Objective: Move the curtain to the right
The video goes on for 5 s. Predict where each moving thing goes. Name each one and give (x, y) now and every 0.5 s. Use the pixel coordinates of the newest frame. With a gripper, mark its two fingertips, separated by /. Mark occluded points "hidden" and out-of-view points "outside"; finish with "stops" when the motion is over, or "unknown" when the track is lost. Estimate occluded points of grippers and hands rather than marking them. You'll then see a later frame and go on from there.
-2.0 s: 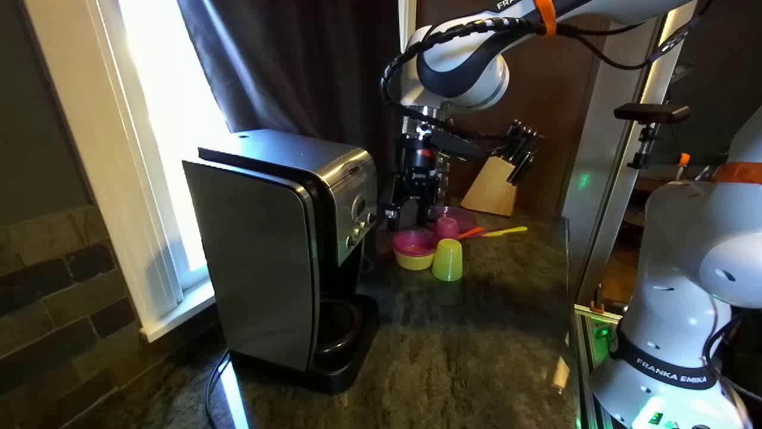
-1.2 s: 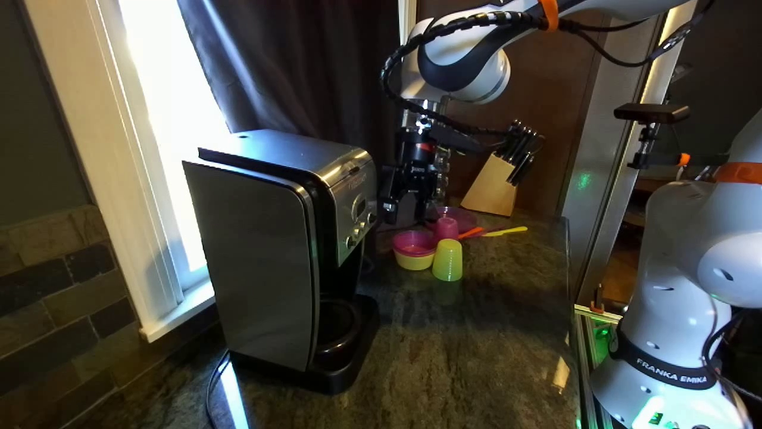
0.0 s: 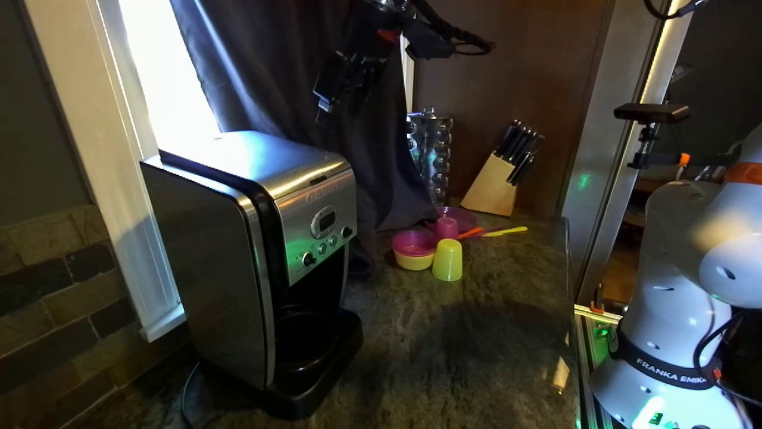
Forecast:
black robot gripper: (320, 122)/(354, 114) (321, 133)/(357, 127) (288, 108)/(326, 96) (223, 40)/(267, 30) (223, 40)/(267, 30) (223, 40)/(267, 30) outside outside outside outside outside

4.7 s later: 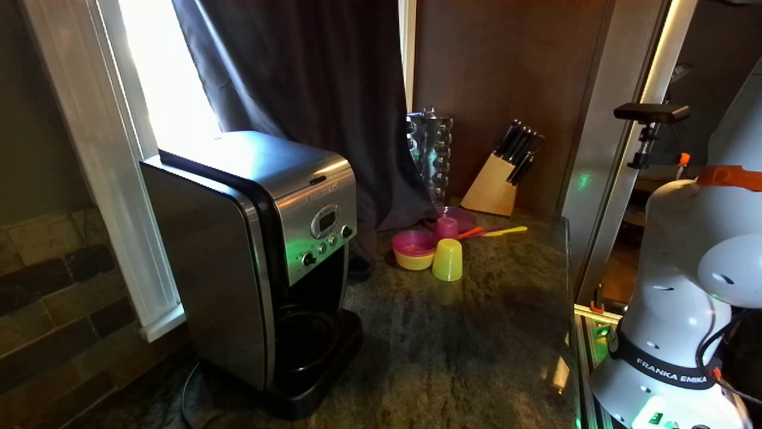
dark curtain: (312, 105) (312, 105) (314, 105) (316, 105) (328, 113) (346, 124) (362, 133) (367, 135) (367, 135) (377, 129) (387, 124)

